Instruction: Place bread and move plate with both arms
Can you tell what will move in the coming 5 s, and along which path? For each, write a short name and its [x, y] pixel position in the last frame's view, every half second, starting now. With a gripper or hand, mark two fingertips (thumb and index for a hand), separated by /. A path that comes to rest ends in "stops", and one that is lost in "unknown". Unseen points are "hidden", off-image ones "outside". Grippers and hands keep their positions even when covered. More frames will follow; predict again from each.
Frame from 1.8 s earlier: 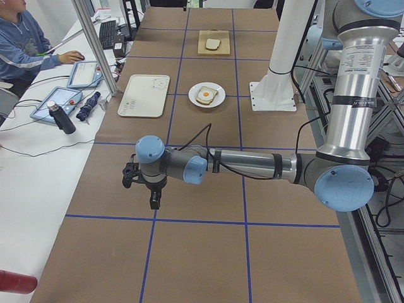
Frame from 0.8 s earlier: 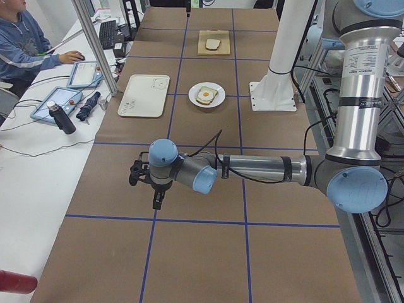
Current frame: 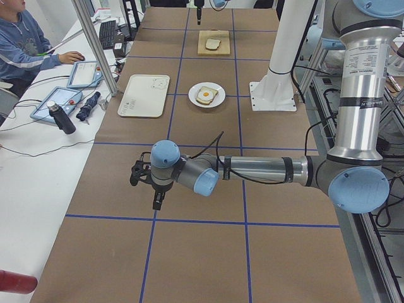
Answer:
plain bread slice: [213, 44] [213, 44] [213, 44] [213, 44] [213, 44] [213, 44] [213, 45] [212, 45] [207, 44] [202, 47] [200, 59]
robot's right gripper: [199, 24]/[199, 20] [207, 32]/[206, 28] [209, 37]/[209, 33] [210, 39]/[209, 35] [211, 40]/[210, 37] [211, 41]/[211, 39] [211, 40]/[211, 40] [211, 39]/[211, 39] [207, 34]/[207, 34] [198, 36]/[198, 36] [196, 49]/[196, 49]

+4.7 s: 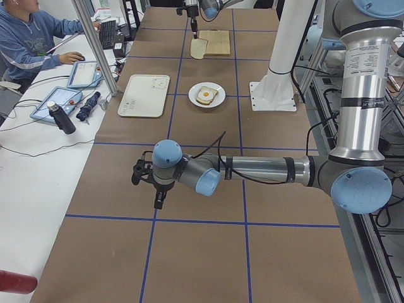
plain bread slice: [199, 49] [202, 67] [203, 77] [205, 85] [206, 91] stops
robot's left gripper: [159, 204]/[165, 184] [159, 204]/[165, 183] [163, 202]/[168, 182] [165, 202]/[170, 181] [165, 201]/[170, 181] [165, 200]/[170, 179] [162, 191]/[166, 171] [173, 150]/[173, 132] [194, 113]/[191, 98] [201, 104]/[196, 90] [197, 106]/[192, 92]
robot's right gripper: [196, 40]/[196, 40] [198, 59]/[198, 59] [201, 75]/[201, 75] [203, 83]/[203, 83] [203, 81]/[203, 81] [204, 83]/[205, 83] [201, 77]/[204, 75] [190, 63]/[194, 61] [188, 51]/[190, 47] [189, 46]/[191, 42] [189, 45]/[191, 41]

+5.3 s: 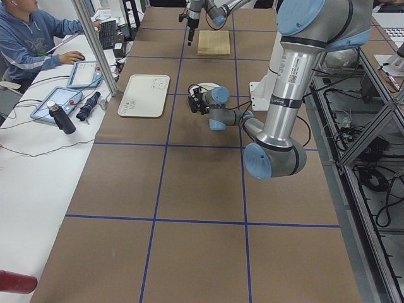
plain bread slice: [207, 93] [207, 93] [207, 92] [207, 92] [207, 92] [207, 92] [207, 91] [206, 90] [206, 88] [192, 86] [171, 84]
white round plate: [206, 95] [206, 95] [206, 95] [206, 95] [206, 94] [206, 94] [206, 94] [206, 93] [206, 91] [192, 90] [172, 89]
bread slice with fried egg: hidden hidden hidden [206, 95] [206, 95] [206, 95] [206, 95] [206, 94] [206, 92] [192, 91] [172, 89]
human hand on the right: [98, 30]/[101, 27] [98, 29]/[101, 27] [97, 29]/[101, 26] [97, 28]/[100, 26] [98, 26]/[102, 23] stops
robot's left gripper: [199, 111]/[195, 97] [206, 110]/[203, 97] [208, 108]/[205, 98] [209, 108]/[206, 100] [210, 109]/[207, 101] [213, 109]/[211, 101] [213, 106]/[212, 103] [213, 103]/[213, 103] [214, 99]/[213, 98] [212, 91]/[212, 91] [197, 84]/[197, 83]

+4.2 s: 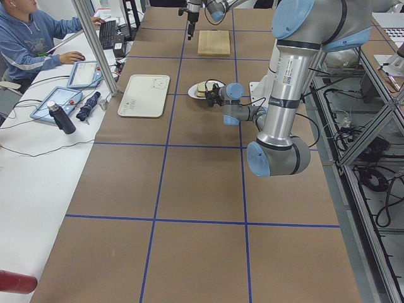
plain bread slice: [206, 87] [185, 85] [164, 84] [144, 82] [143, 84] [143, 86] [145, 88] stops
white round plate: [206, 91] [186, 90] [165, 88] [145, 87] [144, 89] [144, 92] [145, 93] stops
bread slice with fried egg: [206, 92] [185, 90] [165, 89] [144, 88] [144, 90] [145, 92] [146, 93] stops
robot's left gripper: [214, 96]/[214, 95] [210, 89]/[210, 88] [185, 84]/[185, 83] [158, 90]/[157, 89] [152, 91]/[152, 90] [157, 93]/[156, 92] [158, 95]/[158, 94] [162, 99]/[158, 92] [173, 105]/[165, 91] [172, 129]/[170, 114] [147, 154]/[150, 138]
robot's right gripper: [189, 40]/[191, 37] [189, 40]/[191, 37] [188, 38]/[191, 35] [187, 34]/[190, 31] [187, 31]/[190, 28] [186, 30]/[189, 28] [186, 30]/[189, 27] [184, 28]/[187, 25] [183, 26]/[187, 24] [182, 24]/[185, 20] [182, 19]/[183, 14]

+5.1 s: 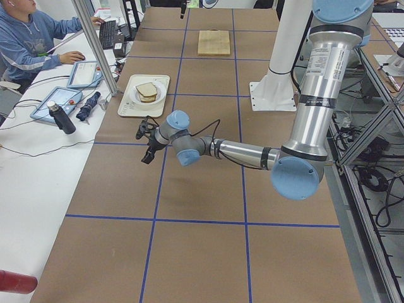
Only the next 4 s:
human hand on the right: [100, 25]/[105, 21] [100, 25]/[105, 21] [100, 25]/[105, 21] [100, 25]/[105, 21] [100, 25]/[105, 21] [100, 25]/[106, 22] [102, 27]/[108, 23] [104, 29]/[111, 25] [105, 30]/[112, 26]
robot's left gripper: [143, 162]/[149, 147] [155, 171]/[164, 156] [172, 178]/[180, 160] [179, 184]/[186, 165] stops
robot's right gripper: [182, 18]/[183, 13] [185, 14]/[184, 8] [189, 12]/[189, 6] stops

